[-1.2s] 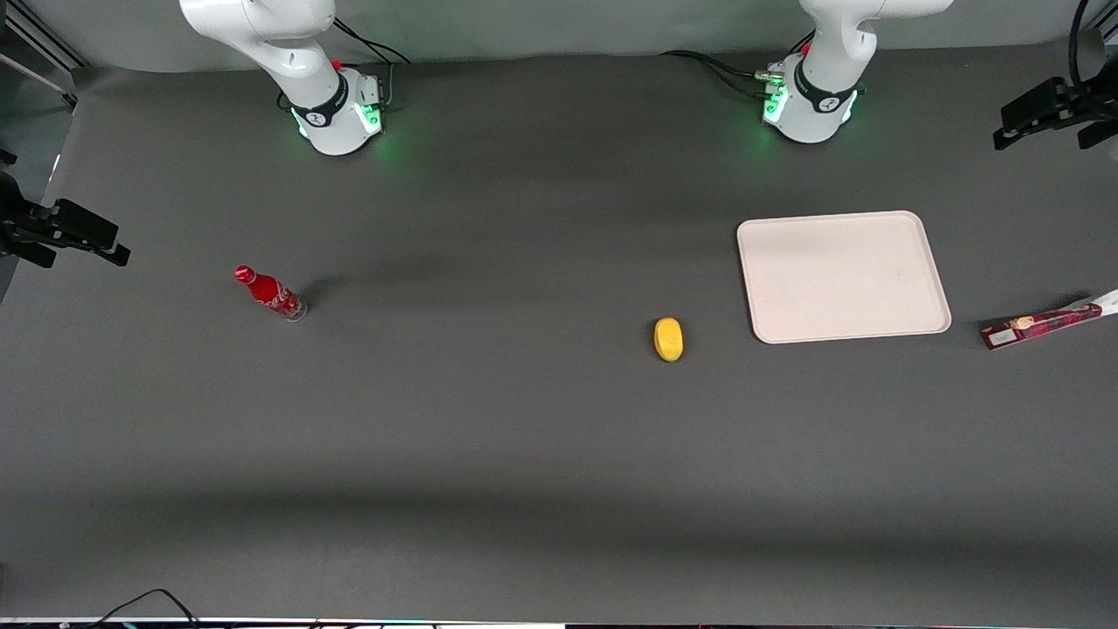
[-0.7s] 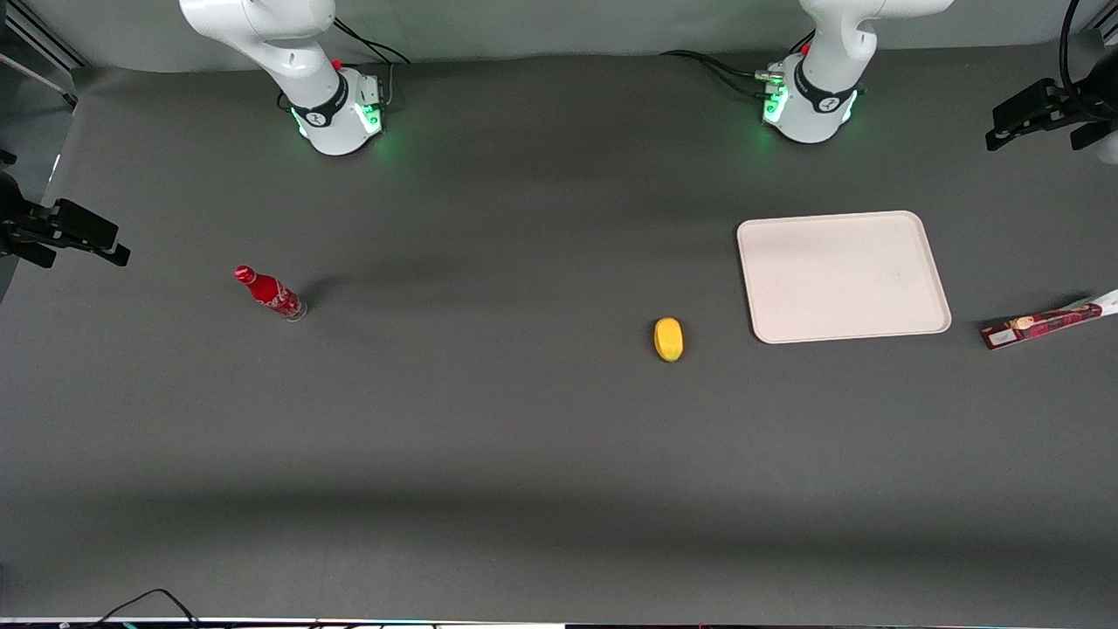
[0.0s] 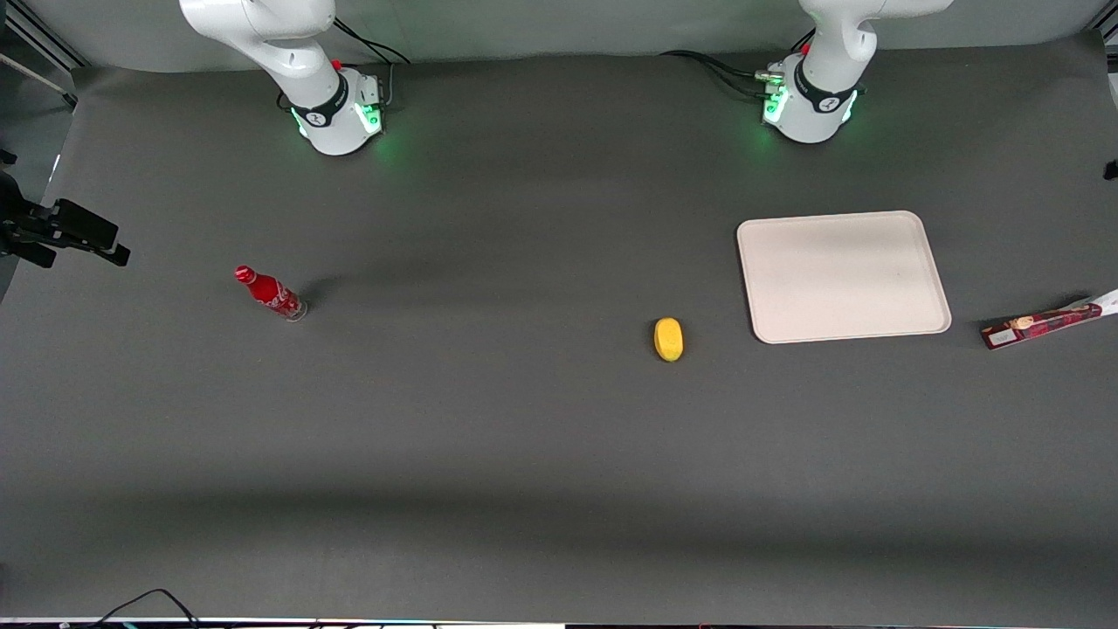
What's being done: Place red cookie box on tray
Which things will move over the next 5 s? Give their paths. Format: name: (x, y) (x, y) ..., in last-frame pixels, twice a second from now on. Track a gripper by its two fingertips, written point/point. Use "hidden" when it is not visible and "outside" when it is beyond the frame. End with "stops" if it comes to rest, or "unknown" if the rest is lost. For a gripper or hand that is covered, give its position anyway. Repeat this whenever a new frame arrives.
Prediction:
red cookie box: (1053, 320) (1053, 320) (1053, 320) (1050, 321) (1072, 292) (1114, 237) (1073, 194) (1011, 194) (928, 248) (926, 256) (924, 264)
gripper: (1113, 174)/outside (1106, 254)/outside (1037, 297)/(1066, 338) (1030, 315)/(1041, 330) (1061, 309)/(1067, 316) outside (1114, 181)/outside (989, 239)/(1000, 241) (926, 272)/(935, 273) (921, 271)/(950, 273) (961, 261)/(1016, 266)

